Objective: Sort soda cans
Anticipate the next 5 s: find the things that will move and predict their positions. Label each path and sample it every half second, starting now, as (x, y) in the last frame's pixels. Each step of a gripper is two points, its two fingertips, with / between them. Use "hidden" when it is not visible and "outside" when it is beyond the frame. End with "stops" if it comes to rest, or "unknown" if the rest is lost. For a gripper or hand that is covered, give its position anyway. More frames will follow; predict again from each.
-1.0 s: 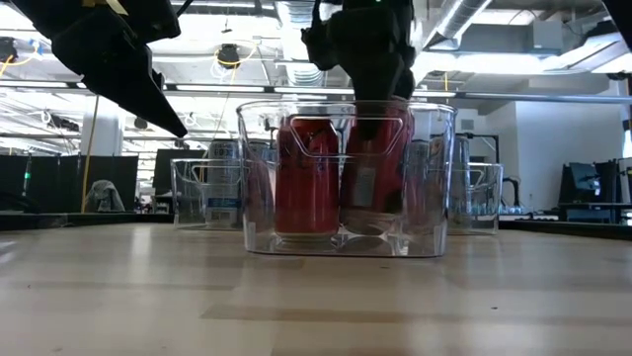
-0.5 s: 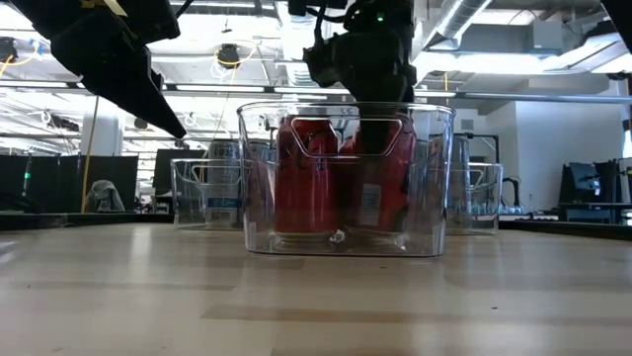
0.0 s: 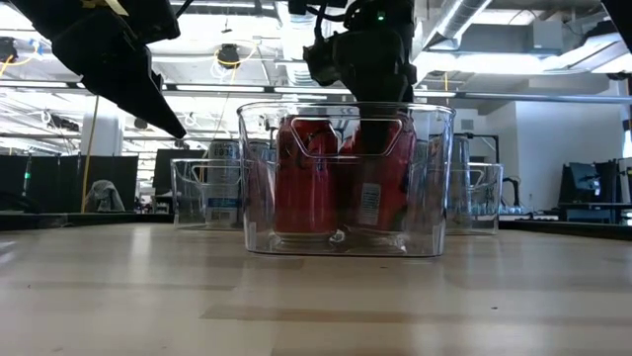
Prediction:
clear plastic bin: (345, 177) (358, 178) stops
robot's left gripper: (185, 134)/(181, 130) (188, 131)/(184, 126) (200, 119)/(198, 115) (200, 116)/(198, 112) (207, 61)/(200, 45) (235, 24)/(228, 7) (212, 37)/(211, 33) (182, 12)/(182, 12) (165, 44)/(165, 44) (147, 71)/(147, 71) (153, 83)/(153, 83)
robot's right gripper: (374, 172)/(385, 173) (387, 168)/(395, 168) (384, 168)/(394, 168) (390, 148)/(400, 153) (404, 29)/(419, 36) (441, 14)/(457, 23) (481, 3)/(481, 4) outside (506, 31)/(506, 31) (520, 50)/(520, 50) (506, 80)/(506, 80)

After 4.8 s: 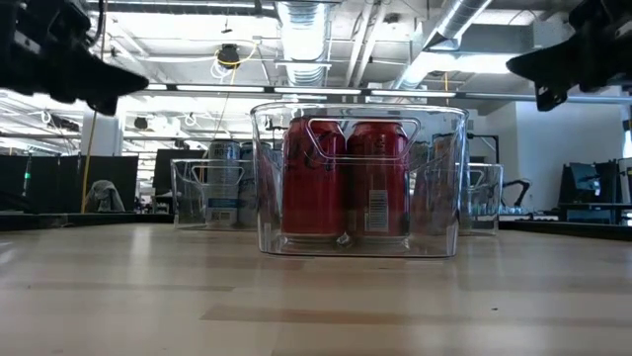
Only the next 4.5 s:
robot's left gripper: (148, 80)/(148, 80) (157, 92)/(157, 92) (164, 102)/(164, 102) (166, 131)/(166, 131) stops
robot's right gripper: (512, 77)/(512, 77) (499, 90)/(499, 90) (493, 110)/(493, 110) (495, 115)/(494, 116) stops

